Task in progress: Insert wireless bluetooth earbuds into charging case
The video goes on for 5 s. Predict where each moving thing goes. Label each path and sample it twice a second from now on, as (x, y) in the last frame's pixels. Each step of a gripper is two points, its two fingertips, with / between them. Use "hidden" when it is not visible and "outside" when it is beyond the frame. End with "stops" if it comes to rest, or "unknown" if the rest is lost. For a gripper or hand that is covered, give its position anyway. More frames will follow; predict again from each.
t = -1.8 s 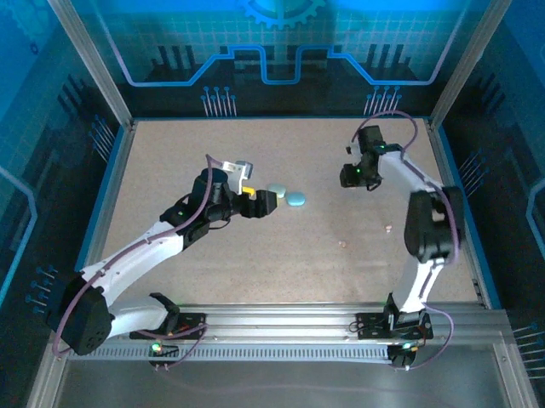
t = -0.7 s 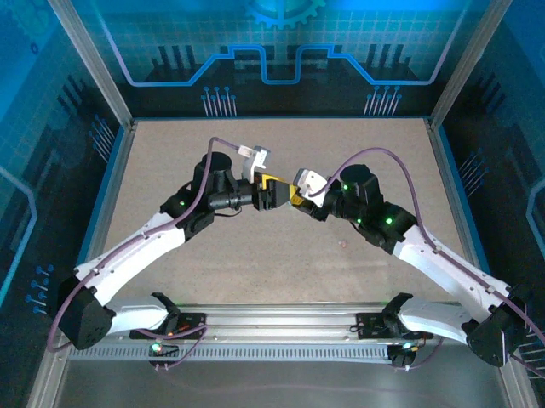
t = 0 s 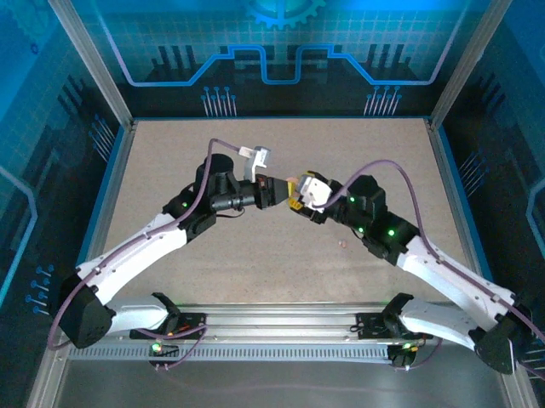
pink earbud charging case: (293, 184) (295, 182) (295, 181) (294, 184) (289, 188) (286, 191) (285, 195) stops
robot's left gripper: (288, 182)/(293, 184) (291, 178)/(294, 177) (293, 178)/(295, 177) (291, 177)/(295, 176) (277, 178)/(288, 193) (278, 184)/(286, 206) (282, 189)/(288, 207) stops
robot's right gripper: (291, 195)/(301, 178) (302, 192)/(313, 174) (298, 190)/(306, 175) (298, 187)/(304, 176) (296, 192)/(299, 182) (292, 201)/(293, 190) stops

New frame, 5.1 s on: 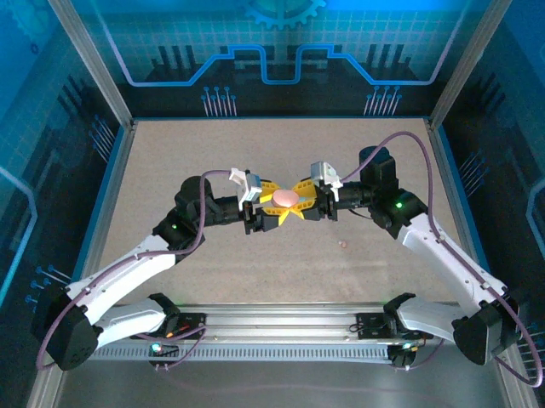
robot's right gripper: (292, 205)/(293, 194) (292, 204)/(293, 194) (292, 206)/(293, 192) (293, 201)/(295, 186) (292, 192)/(295, 180) (287, 190)/(288, 186) (288, 188)/(288, 185) (288, 188)/(289, 184) (288, 188)/(289, 183) (308, 169)/(320, 156) (354, 223)/(365, 232)

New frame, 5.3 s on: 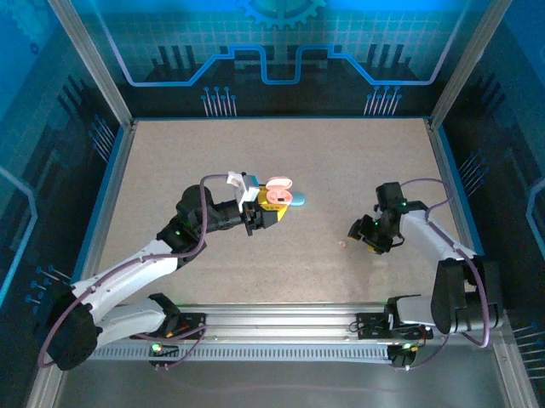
small pink earbud: hidden (388, 228) (388, 228) (388, 228) (388, 228) (388, 228) (388, 228) (388, 228) (387, 229) (370, 225) (359, 222)
robot's right gripper: (354, 237)/(367, 246) (383, 219)/(394, 228) (385, 221)/(395, 228) (385, 222)/(393, 227) (385, 224)/(392, 228) (386, 223)/(392, 226) (386, 224)/(392, 227) (386, 225)/(391, 228) (386, 226)/(390, 228) (373, 221)/(377, 223) (350, 222)/(355, 222)

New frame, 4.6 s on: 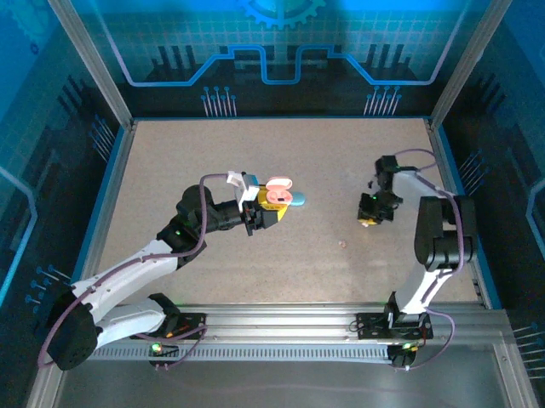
small pink earbud: (365, 224) (358, 221) (350, 218) (340, 213) (320, 202) (299, 191) (288, 187) (283, 189) stops
robot's left gripper: (281, 192)/(286, 202) (281, 191)/(286, 202) (281, 191)/(286, 202) (278, 188)/(284, 198) (269, 184)/(276, 194) (270, 184)/(277, 195) (274, 184)/(281, 195) stops
robot's right gripper: (364, 220)/(368, 221) (349, 222)/(356, 222) (350, 222)/(355, 223) (334, 198)/(337, 199) (303, 176)/(304, 178) (295, 177)/(296, 179) (285, 182)/(286, 183) (282, 182)/(283, 183) stops

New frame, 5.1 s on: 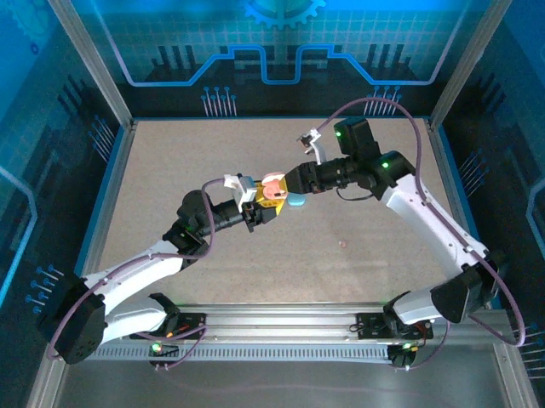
robot's right gripper: (281, 184)/(288, 185) (346, 183)/(356, 187) (333, 240)/(344, 248) (330, 243)/(342, 250) (333, 237)/(345, 243) (336, 231)/(348, 236) (336, 232)/(348, 236) (336, 231)/(344, 234) (337, 235)/(345, 237) stops

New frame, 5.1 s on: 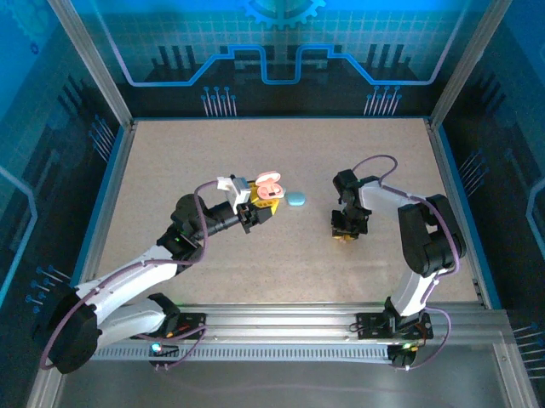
small pink earbud: (344, 240) (343, 240) (323, 208) (308, 202) (293, 195) (285, 192) (281, 191) (277, 190) (274, 191) stops
robot's right gripper: (339, 236)/(346, 237) (340, 236)/(345, 237) (321, 202)/(325, 204) (298, 185)/(300, 188) (290, 183)/(291, 186) (278, 184)/(280, 185) (277, 182)/(280, 184) (277, 182)/(280, 183) (272, 183)/(276, 185) (270, 185)/(276, 186) (273, 185)/(280, 186)

